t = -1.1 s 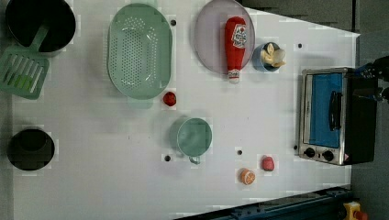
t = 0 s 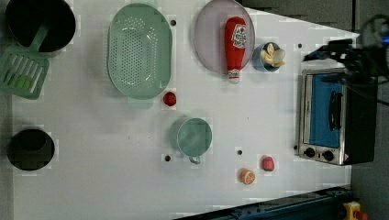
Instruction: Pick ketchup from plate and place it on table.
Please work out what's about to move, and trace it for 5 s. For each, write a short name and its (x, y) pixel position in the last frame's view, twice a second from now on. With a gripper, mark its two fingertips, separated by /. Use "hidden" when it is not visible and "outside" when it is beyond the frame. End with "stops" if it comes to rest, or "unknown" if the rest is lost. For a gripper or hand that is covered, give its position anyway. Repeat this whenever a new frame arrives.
red ketchup bottle: (235, 47) (235, 47) (235, 47) (235, 47) (237, 46) (239, 45) (244, 44) (284, 51) (324, 59) (302, 90) (272, 118)
black robot gripper: (303, 59)/(321, 80) (280, 54)/(299, 70) (258, 49)/(277, 60) (235, 43)/(254, 50) (232, 43)/(251, 49) (230, 44)/(249, 48) (232, 44)/(250, 47) (270, 50)/(292, 55) (308, 56)/(333, 63) (287, 87)/(310, 93) (261, 114)/(281, 120)

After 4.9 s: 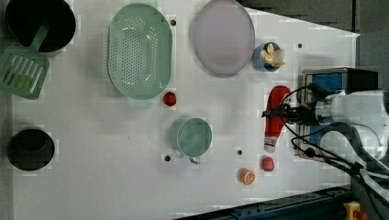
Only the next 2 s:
red ketchup bottle: (277, 117) (258, 121) (250, 123) stops
black robot gripper: (263, 114)/(283, 120) (257, 114)/(276, 122) (294, 100)/(309, 116) (353, 87)/(365, 112) (370, 98)/(385, 125)

